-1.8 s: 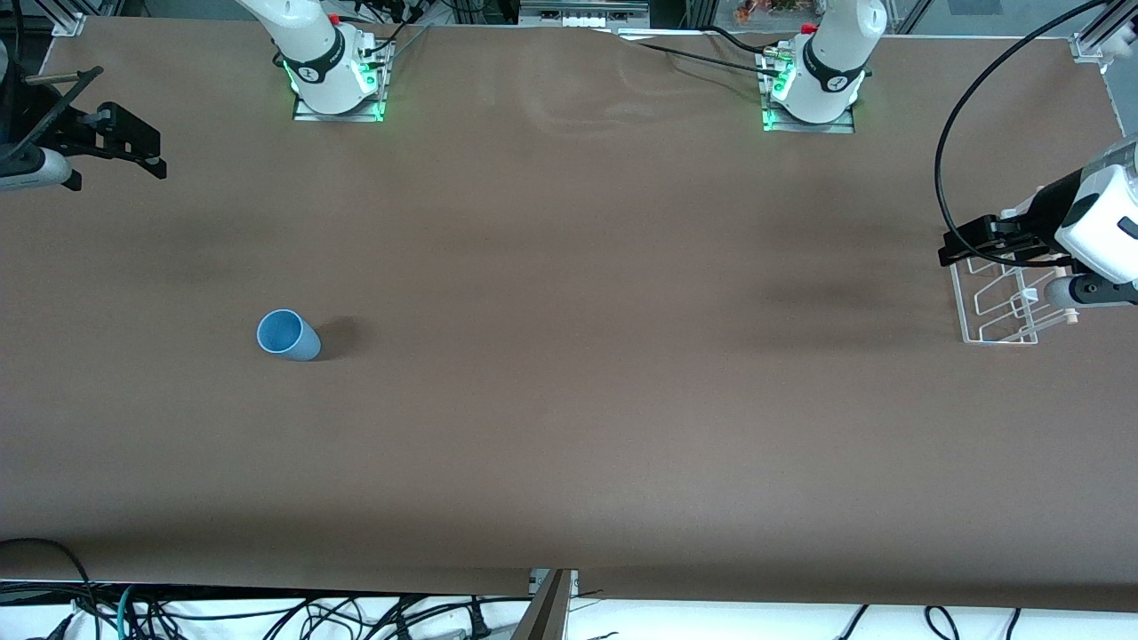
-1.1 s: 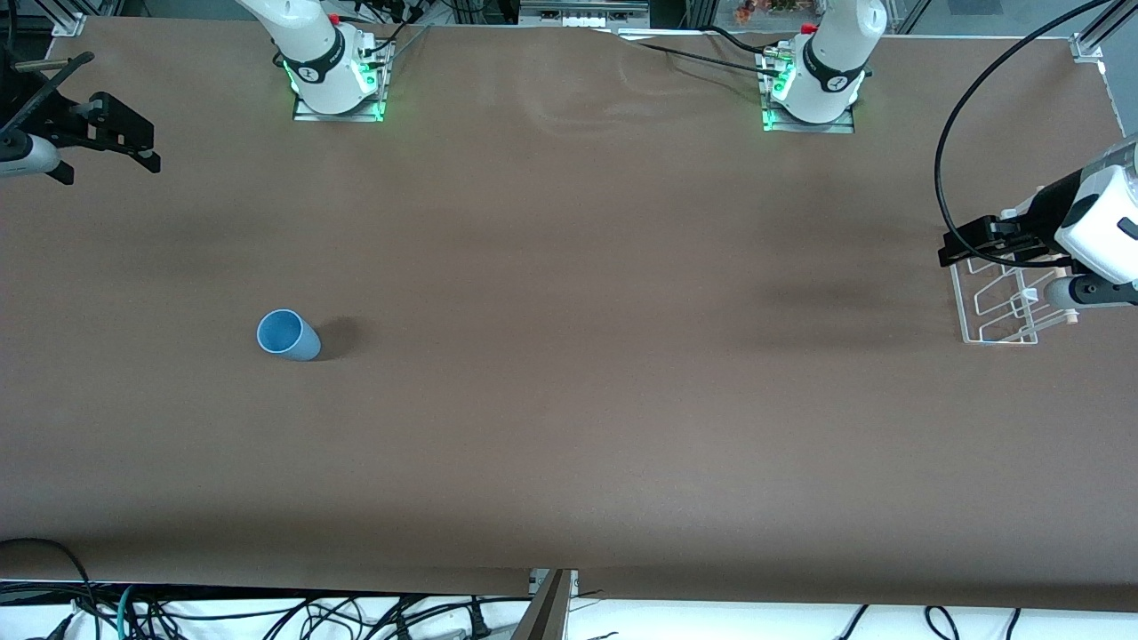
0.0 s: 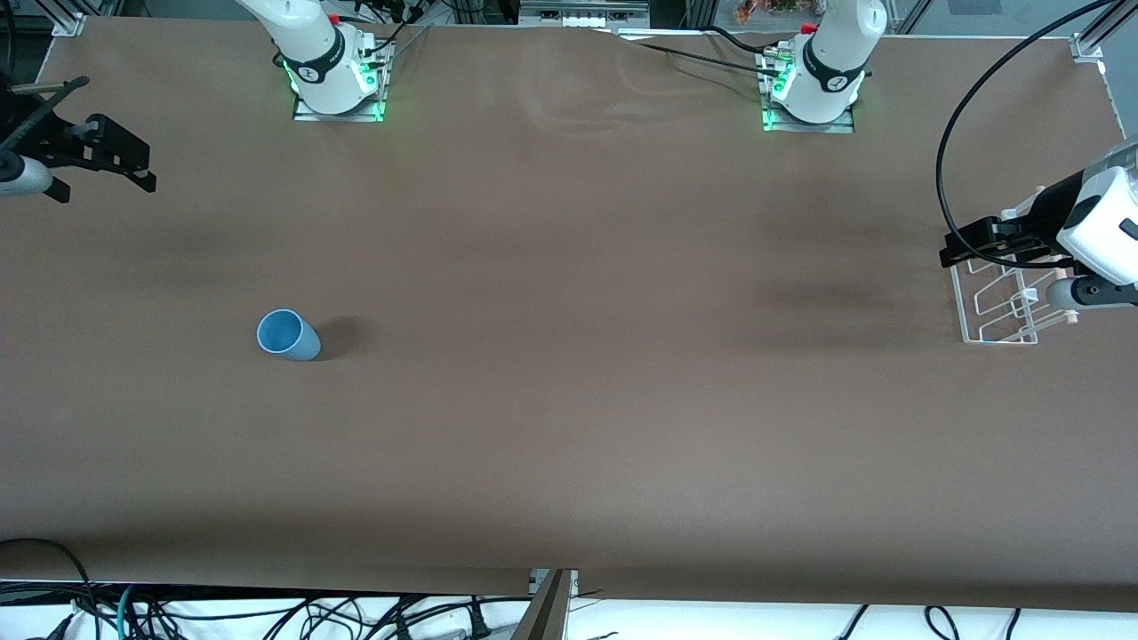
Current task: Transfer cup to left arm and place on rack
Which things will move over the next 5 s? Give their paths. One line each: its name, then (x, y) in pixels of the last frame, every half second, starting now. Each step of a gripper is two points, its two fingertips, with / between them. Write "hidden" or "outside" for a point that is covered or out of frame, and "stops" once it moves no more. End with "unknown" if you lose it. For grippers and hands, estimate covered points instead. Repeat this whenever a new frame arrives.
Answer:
blue cup: (288, 334) (288, 334) (288, 334) (288, 334) (288, 334) (294, 334) (346, 318) (469, 289) (572, 267) (622, 256) (635, 254)
robot's left gripper: (944, 259)/(1013, 255) (944, 261)/(1013, 257) (940, 261)/(1008, 257) (939, 261)/(1007, 258) (933, 262)/(999, 259) (933, 262)/(1000, 259) (932, 262)/(998, 259) (915, 239)/(968, 281) (885, 227)/(909, 295) (792, 261)/(808, 329) (728, 261)/(740, 326)
robot's right gripper: (72, 196)/(151, 187) (95, 216)/(169, 207) (173, 309)/(233, 303) (213, 331)/(264, 327) (234, 338)/(277, 335) (266, 335)/(276, 335) (312, 316)/(315, 317) (448, 273)/(450, 275) (557, 244)/(558, 247) (604, 235)/(605, 237) (615, 230)/(617, 233)

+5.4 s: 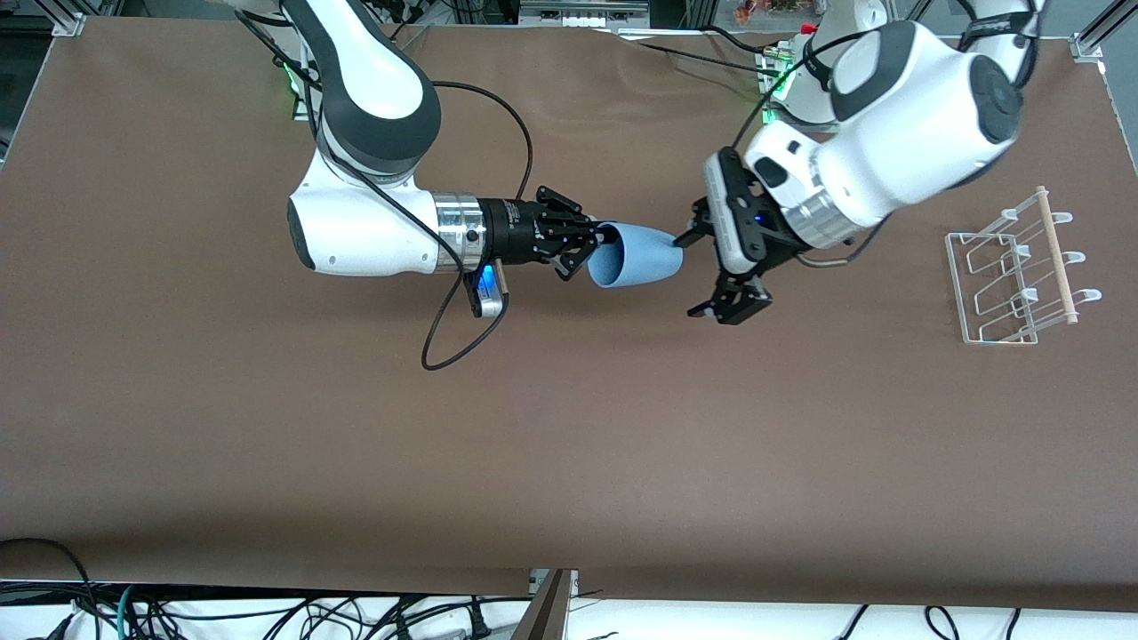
blue cup: (635, 254) (630, 260) (632, 259) (630, 260) (661, 270) (704, 283) hidden hidden hidden hidden (1062, 186)
robot's left gripper: (679, 248)/(693, 312) (639, 241)/(653, 302) (640, 239)/(657, 298) (637, 253)/(649, 294) (638, 254)/(651, 296) (709, 264)/(725, 307) (879, 248)/(899, 285) (1026, 208)/(1053, 241) (1088, 171)/(1117, 204) (1090, 165)/(1107, 201) (1078, 165)/(1082, 203)
robot's right gripper: (615, 231)/(616, 233) (611, 237)/(612, 240) (615, 234)/(616, 236) (614, 238)/(615, 241) (610, 229)/(619, 249) (550, 226)/(569, 283) (443, 218)/(473, 263) (290, 207)/(328, 233) (185, 242)/(240, 257) (155, 274)/(222, 280) (161, 279)/(232, 281)

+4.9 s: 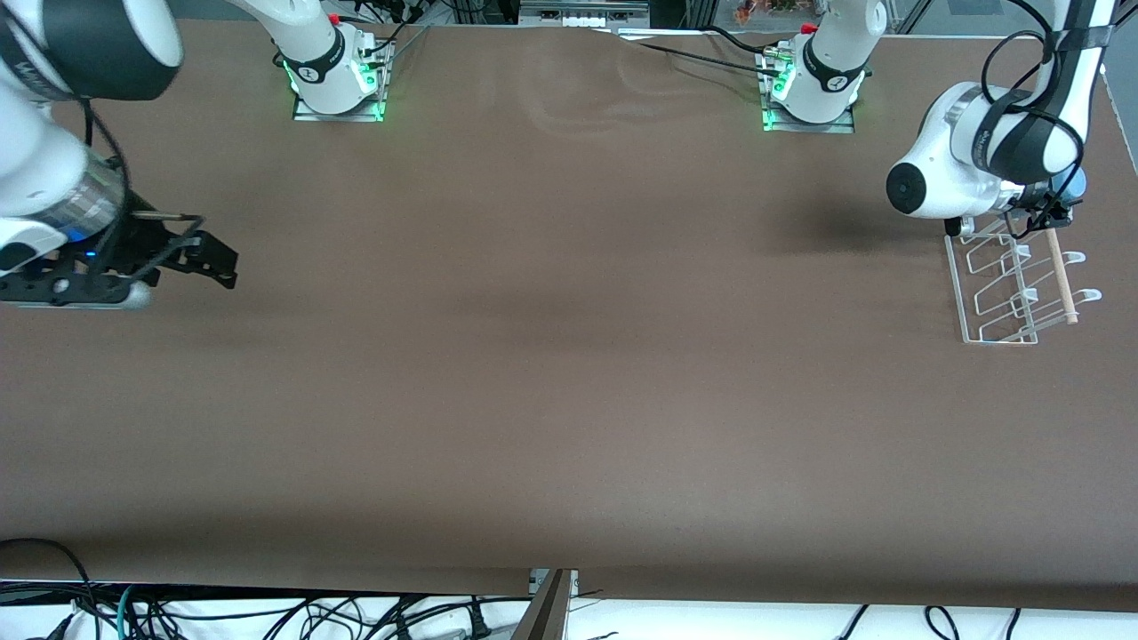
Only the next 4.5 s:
blue cup: (1062, 185) (1064, 191) (1064, 197) (1059, 205) (1055, 212) (998, 230) hidden hidden (985, 233) (985, 233)
robot's left gripper: (1076, 165)/(1082, 203) (1093, 175)/(1092, 214) (1087, 184)/(1084, 223) (1097, 196)/(1093, 234) (1082, 202)/(1078, 239) (1075, 200)/(1073, 251) (1064, 192)/(1089, 241) (1014, 211)/(1059, 256) (995, 233)/(1063, 270) (962, 239)/(1037, 244)

